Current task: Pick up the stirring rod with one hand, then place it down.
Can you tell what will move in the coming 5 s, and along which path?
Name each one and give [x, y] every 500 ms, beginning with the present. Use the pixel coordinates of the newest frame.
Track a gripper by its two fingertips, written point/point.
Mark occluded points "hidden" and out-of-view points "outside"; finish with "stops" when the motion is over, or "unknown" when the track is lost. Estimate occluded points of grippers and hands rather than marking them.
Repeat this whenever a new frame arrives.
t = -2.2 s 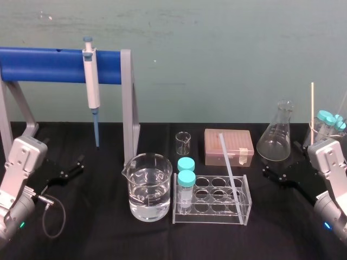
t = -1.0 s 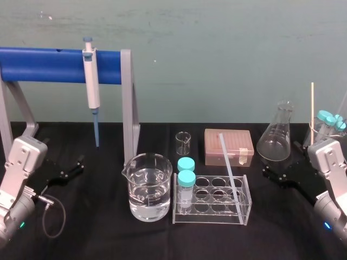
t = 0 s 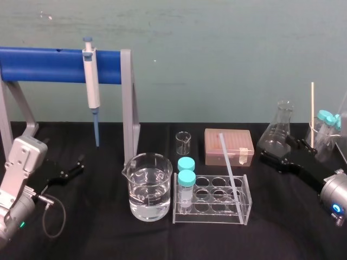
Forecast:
white stirring rod: [231, 178] [231, 178] [231, 178] [231, 178] [231, 178] [231, 179] [231, 173] [233, 168] [240, 152] [247, 124] [251, 108]
robot's right gripper: [258, 146]/[285, 138] [227, 155]/[250, 142] [210, 161]/[232, 148] [206, 164]/[228, 150] [210, 161]/[224, 151] [217, 158]/[221, 155] [218, 155]/[221, 153] [222, 146]/[224, 144] [230, 139]/[232, 137] [245, 86]/[248, 84] [245, 85]/[248, 83]

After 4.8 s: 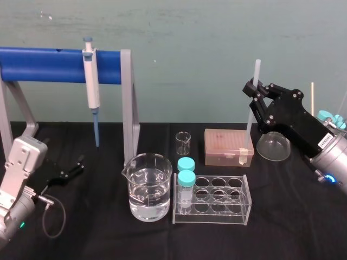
white stirring rod: [252, 107] [250, 109] [249, 111] [249, 111] [249, 112] [250, 112] [250, 112] stops
robot's right gripper: [246, 84]/[248, 82] [244, 86]/[247, 84] [243, 89]/[246, 87] stops

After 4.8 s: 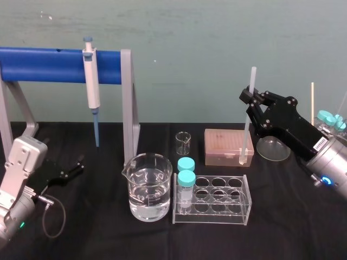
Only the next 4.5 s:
white stirring rod: [248, 114] [248, 115] [246, 137] [243, 149] [240, 160] [238, 170] [235, 177] [230, 179] stops
robot's right gripper: [242, 91]/[245, 89] [242, 92]/[245, 90] [240, 117]/[242, 115] [237, 129]/[239, 127] [234, 138]/[236, 136] [230, 152]/[232, 151] [228, 157]/[230, 156] [223, 159]/[232, 152] [228, 152]/[249, 139] [267, 162]/[297, 158]

